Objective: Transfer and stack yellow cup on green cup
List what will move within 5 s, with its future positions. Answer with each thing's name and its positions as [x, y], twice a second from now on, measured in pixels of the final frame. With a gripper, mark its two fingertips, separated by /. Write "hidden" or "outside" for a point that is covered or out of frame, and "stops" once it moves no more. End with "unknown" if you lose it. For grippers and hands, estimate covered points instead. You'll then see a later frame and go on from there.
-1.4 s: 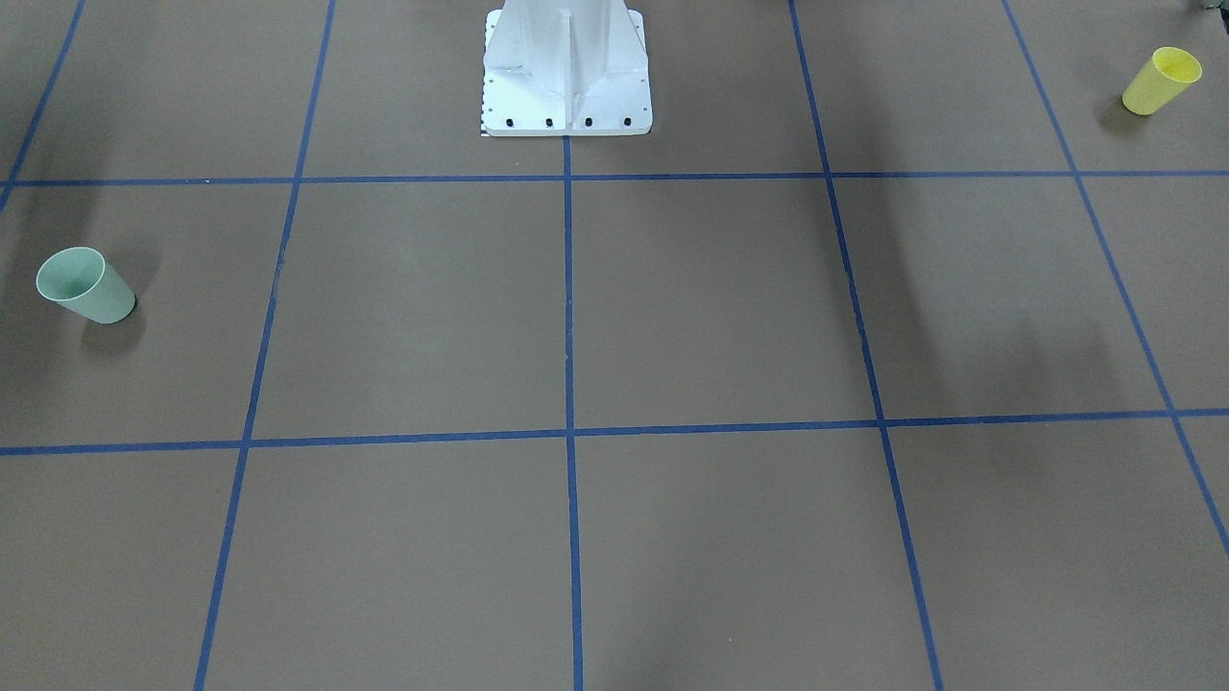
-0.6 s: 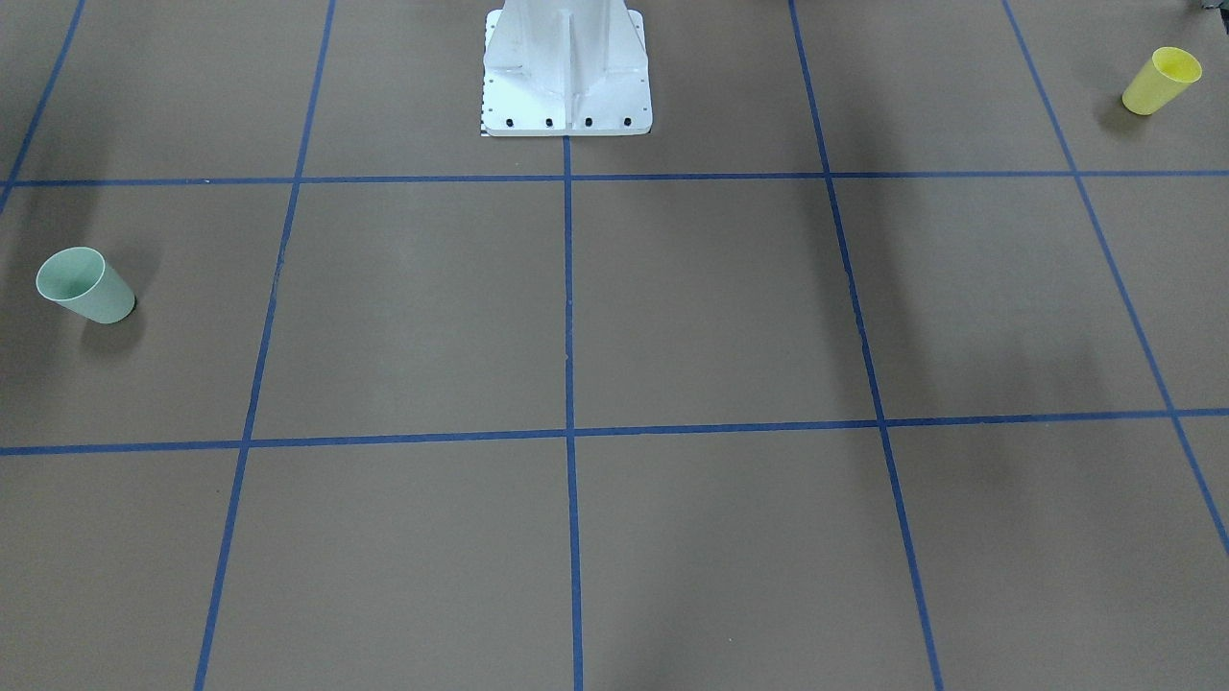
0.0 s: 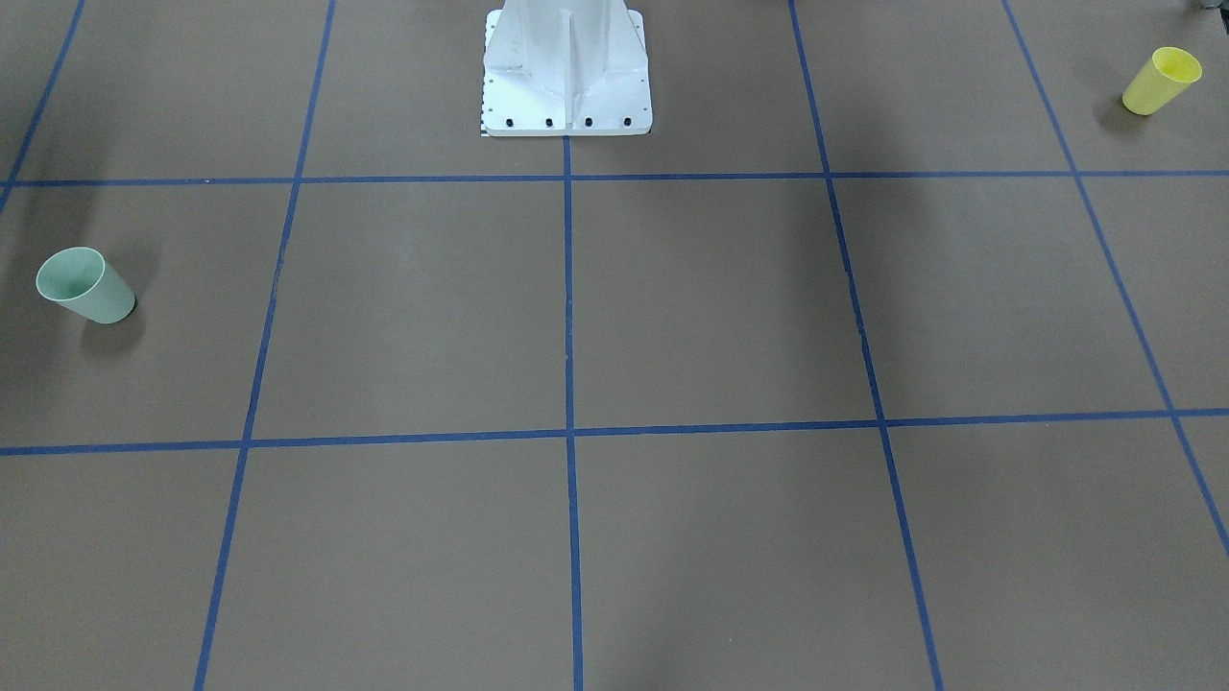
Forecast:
robot's left gripper: outside outside outside outside outside outside outside outside [1189, 92]/outside [1160, 91]/[1215, 114] [1161, 93]/[1214, 112]

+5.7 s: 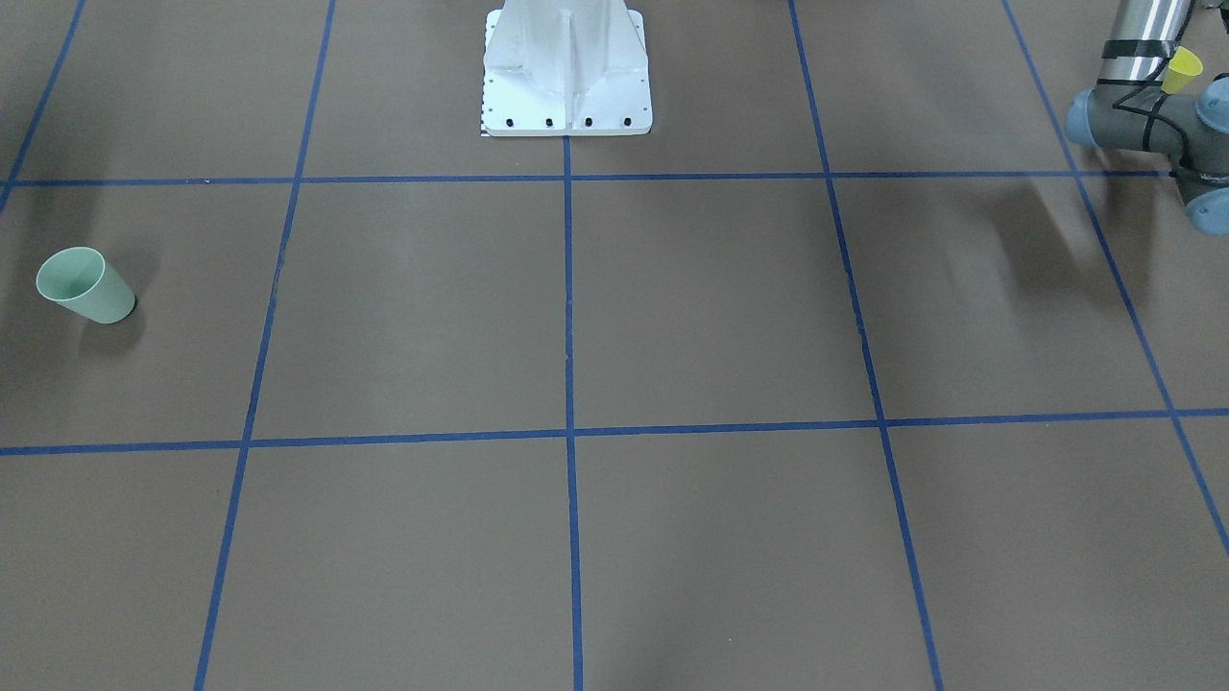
yellow cup: [1162, 81] [1162, 81] [1162, 81] [1162, 81] [1162, 81] [1162, 81] [1165, 76] [1173, 64] [1194, 35] [1208, 17] hidden
robot's left gripper: [1149, 82]/[1201, 97] [1137, 80]/[1188, 93] [1127, 77]/[1177, 90] [1128, 69]/[1178, 80] [1125, 68]/[1174, 77] [1126, 66]/[1170, 74] [1129, 63]/[1164, 71] [1141, 46]/[1175, 57] [1170, 16]/[1203, 31] outside outside

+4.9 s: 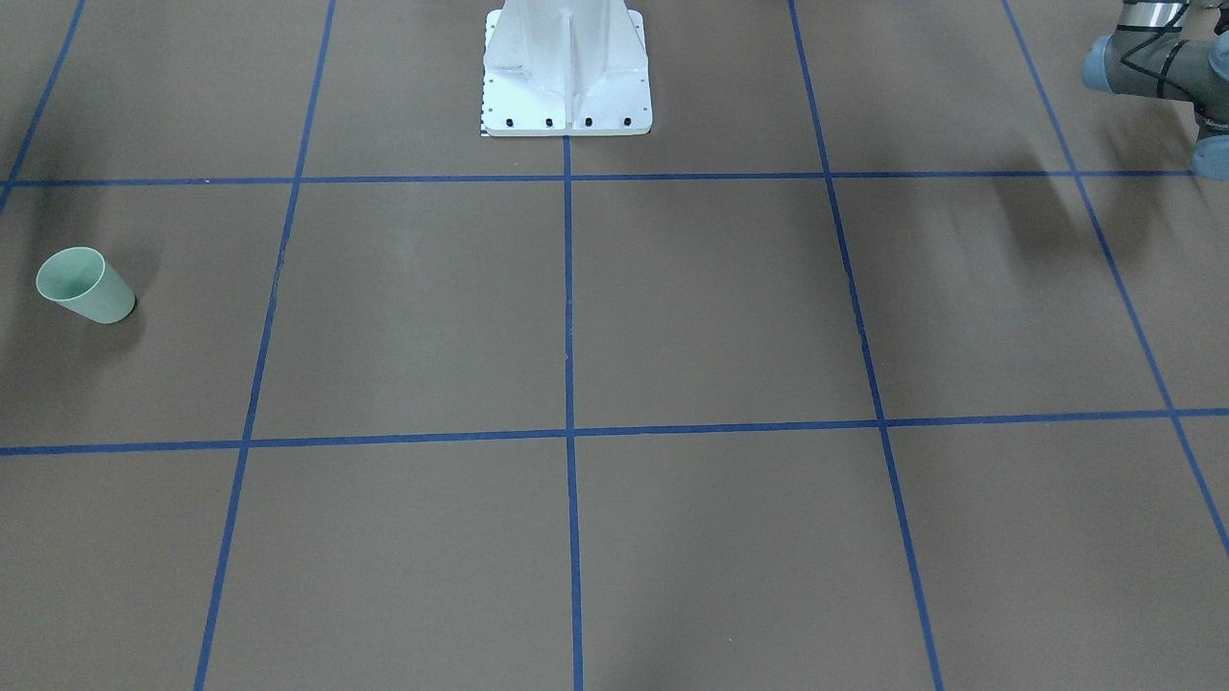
yellow cup: hidden hidden hidden hidden hidden hidden hidden [1029, 303] [906, 257] [770, 206] [721, 193]
robot's left gripper: outside outside outside outside outside outside outside [1116, 355]/[1054, 334] [898, 286]/[853, 244] [768, 251]/[736, 203] [684, 227]/[661, 179]
robot's right gripper: outside outside outside outside outside outside outside outside outside [7, 264]/outside [269, 239]/[189, 295]

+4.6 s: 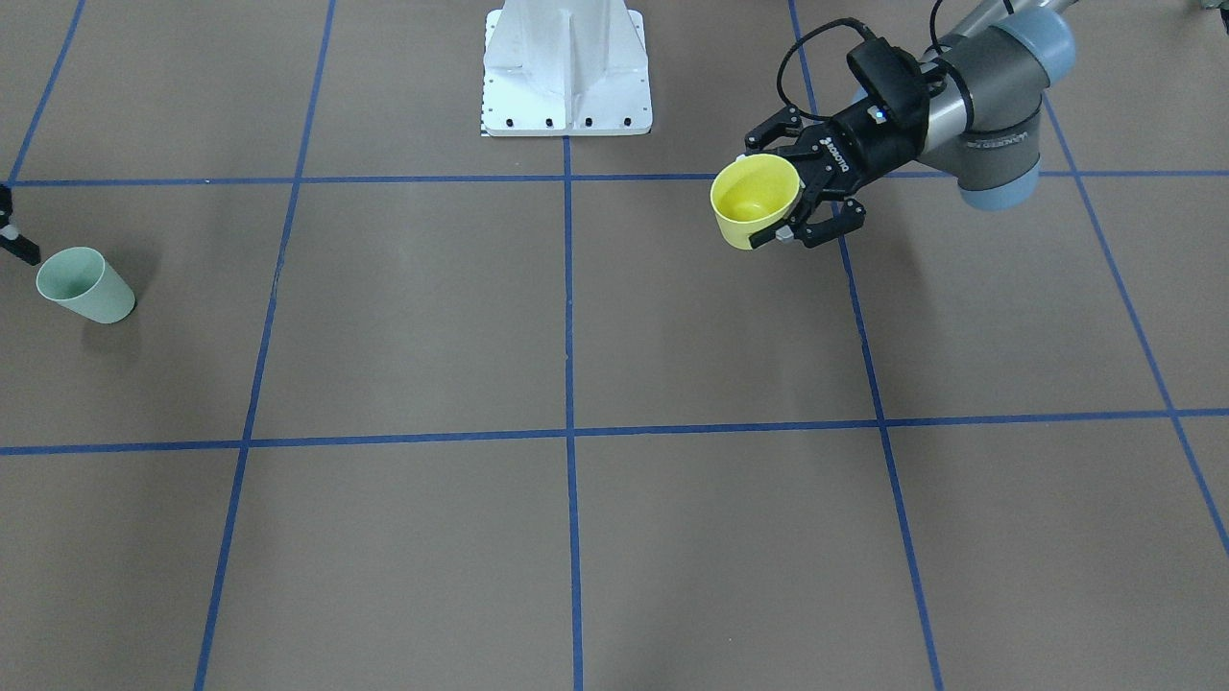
yellow cup: [753, 200] [715, 192] [677, 184] [655, 179] [648, 176] [641, 174] [639, 172] [638, 171] [633, 174] [551, 221] [438, 285]
robot's left gripper: [752, 245]/[721, 197] [678, 225]/[656, 178] [665, 222]/[646, 176] [642, 215]/[622, 172] [637, 211]/[618, 168] [637, 209]/[617, 166] [637, 210]/[618, 167] [637, 209]/[618, 166] [644, 212]/[619, 159] [653, 226]/[623, 169] [664, 244]/[627, 189]
robot's right gripper: [36, 264]/outside [317, 230]/[239, 286] [526, 182]/[451, 229] [620, 144]/[542, 180] [643, 148]/[565, 179] [645, 162]/[574, 189] [638, 175]/[579, 196] [619, 185]/[612, 188] [608, 193]/[604, 195] [549, 225]/[546, 226] [439, 295]/[436, 295]

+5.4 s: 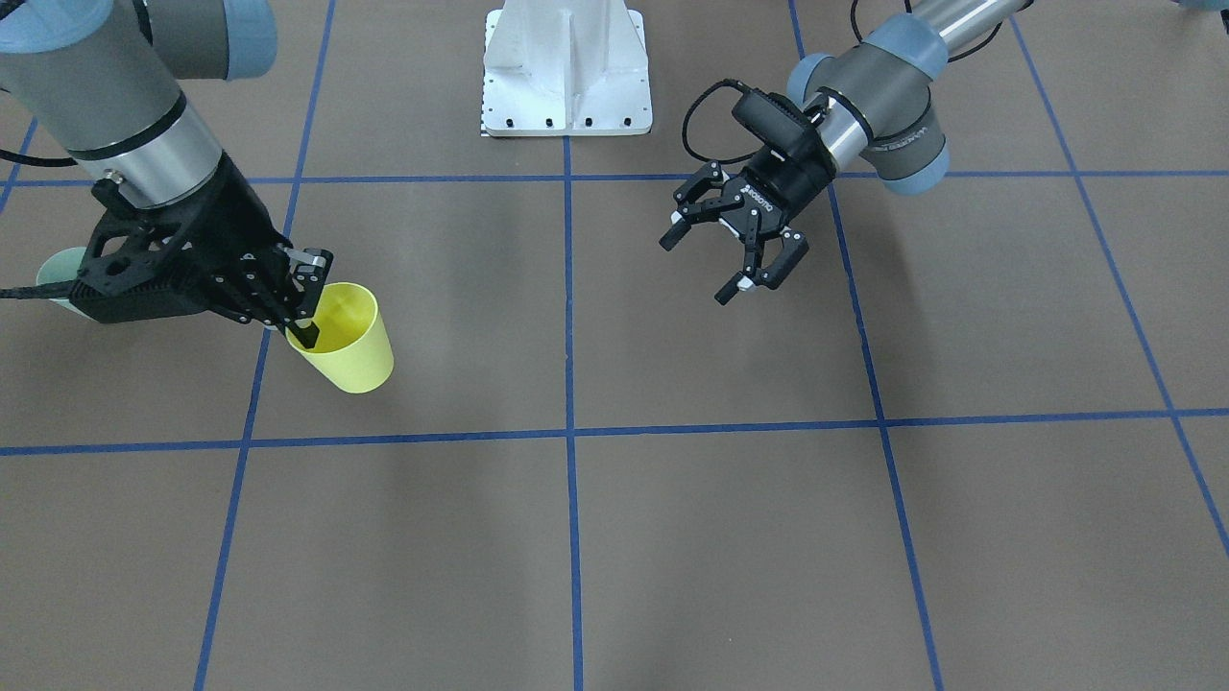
yellow cup: [344, 338] [219, 359] [138, 353] [62, 344] [37, 309] [16, 273] [17, 258] [27, 250] [37, 242] [43, 244] [47, 250]
robot's left gripper: [713, 300]/[663, 251] [879, 369]/[812, 332] [1044, 365]/[965, 337] [1203, 329]/[1115, 305] outside outside outside stops
robot's right gripper: [320, 345]/[316, 345] [192, 371]/[188, 371] [89, 371]/[85, 372] outside outside outside outside [4, 253]/[0, 254] [8, 258]/[5, 259] [12, 259]/[9, 261] [14, 267]/[11, 268]

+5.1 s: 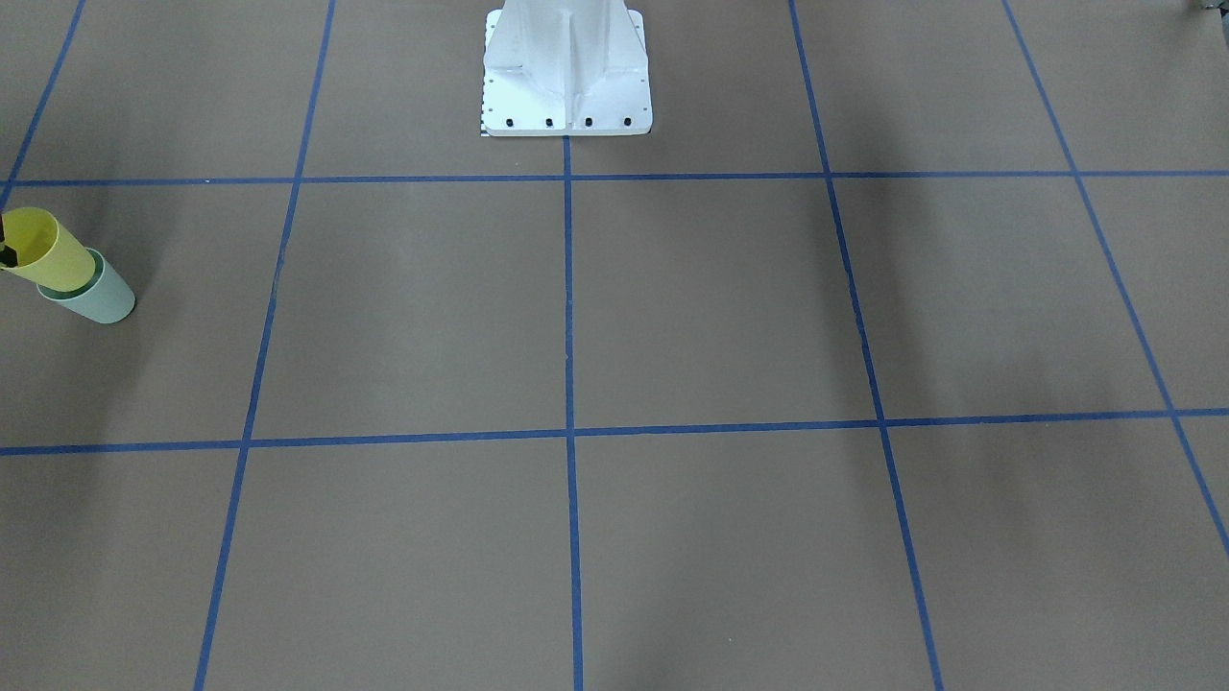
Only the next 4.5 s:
yellow cup: [48, 251] [61, 265] [69, 274] stops
robot's right gripper: [15, 269]/[12, 270] [28, 266]/[2, 276] [37, 258]/outside outside outside outside stops

